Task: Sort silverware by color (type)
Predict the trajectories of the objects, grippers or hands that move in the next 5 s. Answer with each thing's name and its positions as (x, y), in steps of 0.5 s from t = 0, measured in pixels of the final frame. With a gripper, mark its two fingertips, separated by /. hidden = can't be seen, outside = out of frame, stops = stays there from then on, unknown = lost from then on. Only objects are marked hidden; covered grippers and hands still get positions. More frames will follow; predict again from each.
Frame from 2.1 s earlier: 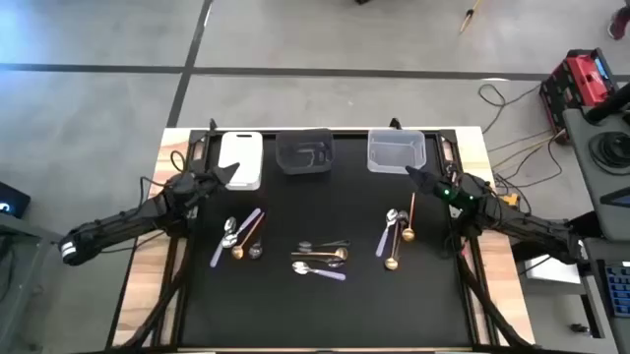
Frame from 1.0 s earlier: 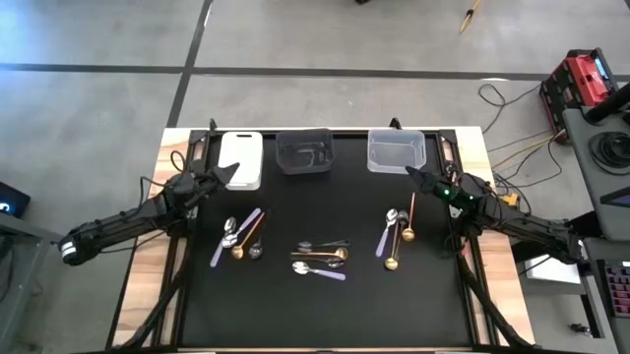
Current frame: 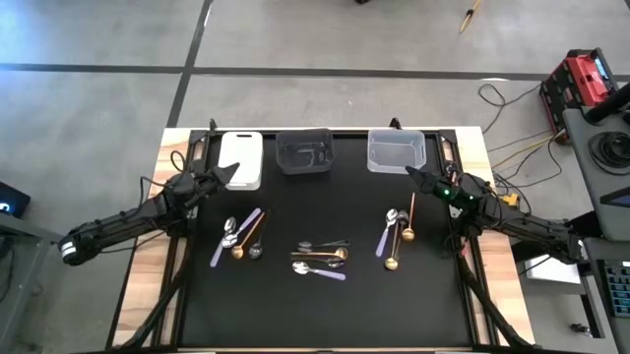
left gripper: (238, 162)/(239, 164) (229, 154)/(231, 156) (216, 144)/(219, 146) (250, 139)/(253, 143) (265, 147)/(267, 152) (276, 158)/(277, 164) (264, 172)/(263, 179) (249, 169)/(250, 177) (245, 167)/(246, 175) (241, 163)/(243, 171) (239, 160)/(241, 169)
right gripper: (406, 168)/(407, 166) (406, 168)/(407, 166) (409, 159)/(411, 156) (383, 173)/(385, 169) (365, 196)/(364, 189) (348, 221)/(345, 212) (334, 244)/(331, 232) (330, 246)/(327, 235) stops

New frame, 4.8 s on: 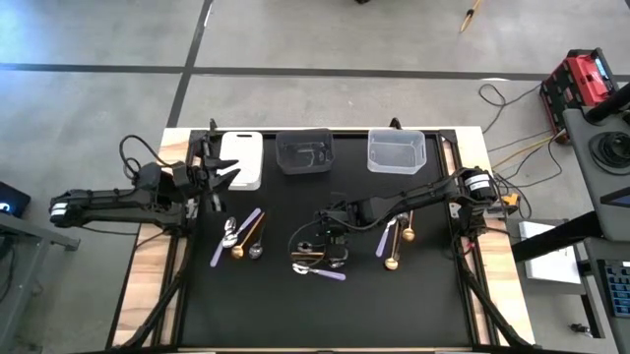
black metal spoon: (323, 245) (323, 245) (323, 245) (323, 245) (323, 245) (323, 243) (323, 236) (324, 229) (327, 218) (343, 189) (358, 161)
right gripper: (326, 247)/(325, 235) (326, 248)/(325, 237) (326, 250)/(325, 239) (325, 249)/(325, 241) (325, 248)/(325, 242) (326, 245)/(326, 241) (326, 238)/(326, 234) (326, 231)/(326, 227) (329, 220)/(329, 216) (345, 191)/(345, 187) (360, 163)/(361, 159)

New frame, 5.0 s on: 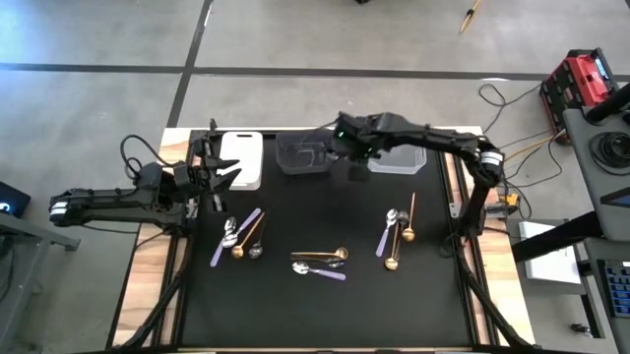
black metal spoon: (358, 161) (376, 156) (393, 151) stops
right gripper: (360, 163)/(361, 159) (377, 158)/(379, 154) (394, 153)/(396, 149) stops

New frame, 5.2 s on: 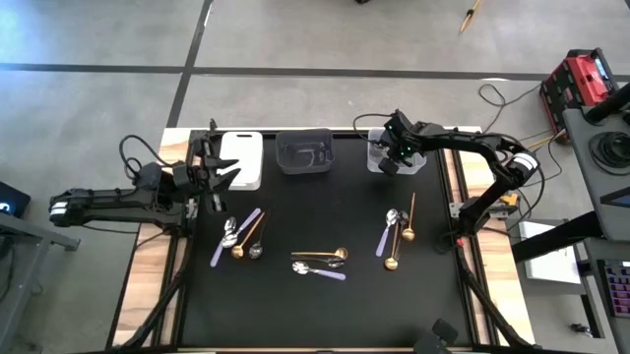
left gripper: (239, 160)/(241, 169) (238, 160)/(240, 168) (238, 159)/(240, 168) (237, 159)/(239, 168) (243, 163)/(243, 171) (255, 170)/(254, 178) (269, 182)/(267, 188) (274, 208)/(269, 212) (261, 228)/(250, 229) (259, 235)/(246, 233) (257, 239)/(244, 235)
right gripper: (394, 154)/(396, 150) (394, 154)/(396, 150) (394, 154)/(396, 150) (393, 156)/(396, 149) (392, 157)/(398, 148) (390, 157)/(396, 146) (383, 155)/(390, 143) (373, 157)/(378, 144) (366, 169)/(370, 158) (362, 185)/(363, 177) (360, 190)/(362, 182)

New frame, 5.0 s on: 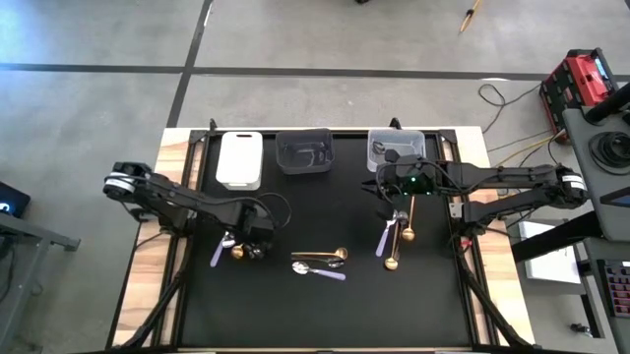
gold spoon: (248, 236) (248, 236) (249, 237) (250, 233) (269, 199) (296, 163) (311, 154) (315, 153) (320, 152) (322, 153) (324, 157)
black metal spoon: (260, 235) (260, 235) (261, 238) (268, 248) stops
left gripper: (257, 239)/(244, 235) (255, 241)/(245, 237) (251, 240)/(247, 238) (251, 235)/(247, 232) (268, 202)/(265, 199) (294, 167)/(291, 163) (308, 157)/(306, 153) (312, 156)/(311, 152) (316, 156)/(315, 151) (321, 155)/(319, 153) (325, 155)/(323, 158)
right gripper: (360, 190)/(362, 182) (360, 190)/(362, 182) (360, 190)/(362, 182) (361, 190)/(362, 183) (362, 192)/(363, 184) (363, 195)/(364, 187) (363, 202)/(364, 194) (362, 210)/(363, 202) (360, 218)/(361, 211) (358, 206)/(360, 199) (357, 180)/(360, 174)

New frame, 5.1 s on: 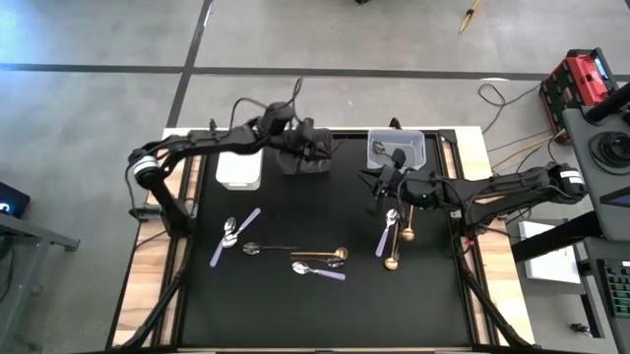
gold spoon: (324, 157) (319, 162) (314, 166) (311, 168) (312, 168) (315, 173) (318, 180) stops
left gripper: (326, 155)/(324, 159) (319, 159)/(318, 163) (313, 162)/(312, 166) (309, 163)/(309, 167) (310, 163)/(309, 167) (313, 169)/(312, 173) (316, 178)/(315, 181) (316, 179)/(316, 183) (317, 180)/(316, 184) stops
right gripper: (357, 175)/(360, 169) (347, 174)/(349, 168) (336, 173)/(338, 167) (329, 172)/(331, 166) (329, 171)/(331, 165) (326, 174)/(330, 165) (322, 182)/(326, 169) (320, 183)/(323, 173) (318, 184)/(321, 176) stops

